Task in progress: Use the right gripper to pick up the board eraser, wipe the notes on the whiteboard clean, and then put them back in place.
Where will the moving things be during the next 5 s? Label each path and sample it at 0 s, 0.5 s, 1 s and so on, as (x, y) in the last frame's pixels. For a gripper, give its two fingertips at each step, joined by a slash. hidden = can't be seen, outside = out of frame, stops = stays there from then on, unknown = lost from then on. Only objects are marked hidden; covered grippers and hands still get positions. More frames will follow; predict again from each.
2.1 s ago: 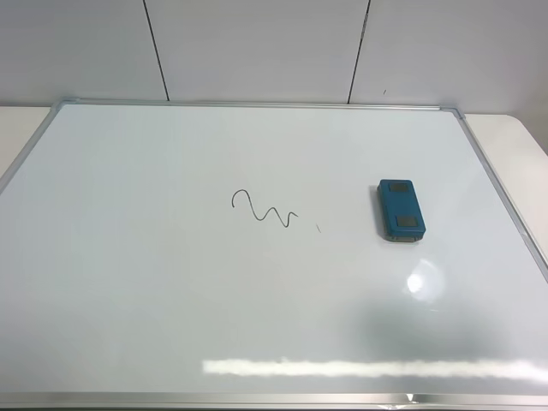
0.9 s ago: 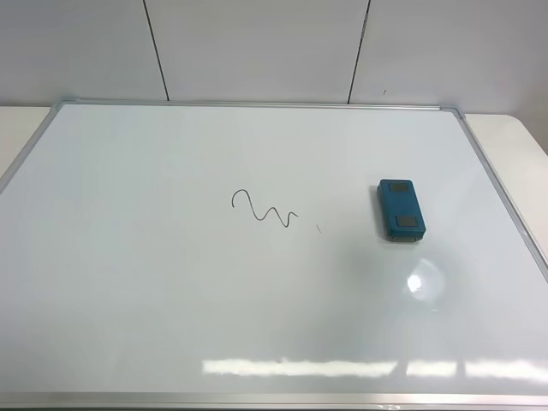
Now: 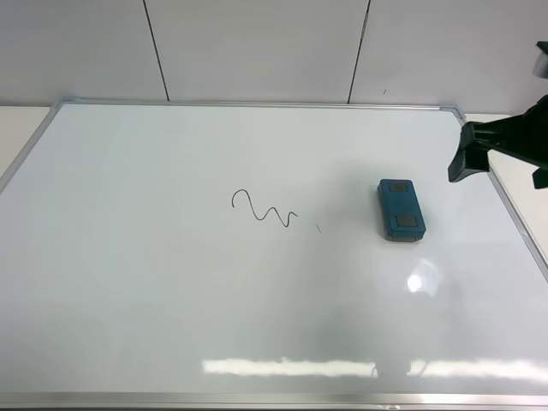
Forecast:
blue board eraser: (401, 211) (401, 211) (401, 211) (401, 211) (398, 206) (358, 166) (295, 173) (258, 199) (235, 227) (206, 248) (235, 225)
black robot gripper: (451, 181)/(536, 187) (404, 178)/(477, 183) (377, 198)/(444, 202) (370, 212)/(429, 214) (380, 209)/(417, 208) (341, 173)/(377, 167) (283, 184)/(312, 169) (248, 212)/(272, 193) (223, 243)/(248, 220) (194, 266)/(220, 240) (223, 239)/(250, 217)

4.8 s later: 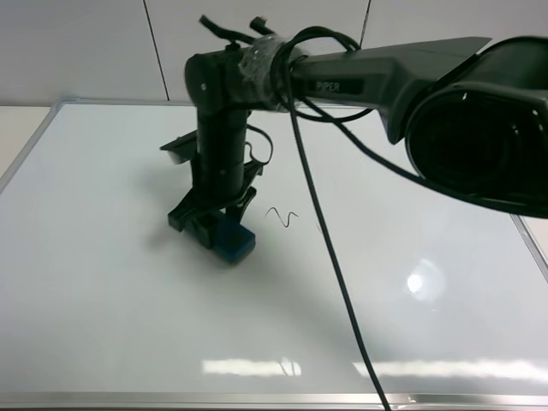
blue board eraser: (220, 233) (258, 212) (295, 192) (253, 227) (265, 259) (345, 216) (360, 206) (284, 194) (200, 203) (197, 202) (227, 159)
black robot gripper: (208, 247)/(235, 224) (246, 225)/(272, 206) (284, 203)/(310, 187) (241, 241)/(268, 220) (250, 274)/(279, 249) (332, 225)/(360, 210) (347, 215)/(377, 200) (272, 205)/(298, 189) (188, 218)/(214, 196) (185, 217)/(212, 195) (211, 171)/(243, 155)

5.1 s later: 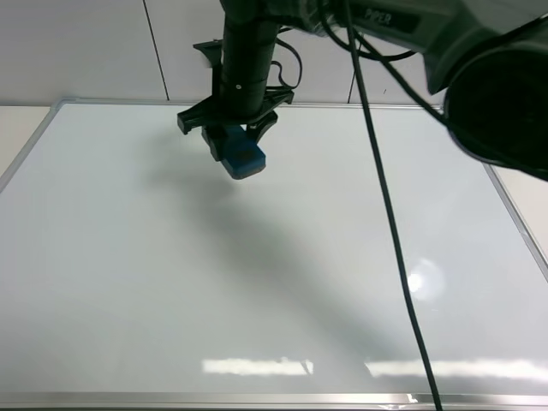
blue board eraser: (234, 149) (323, 156) (377, 202) (390, 224) (391, 234) stops
black robot gripper: (218, 160)/(251, 145) (305, 167)/(341, 154) (356, 211)/(397, 205) (369, 231)/(410, 226) (367, 237)/(419, 236) (373, 219)/(442, 220) (450, 147)/(527, 154) outside outside outside outside

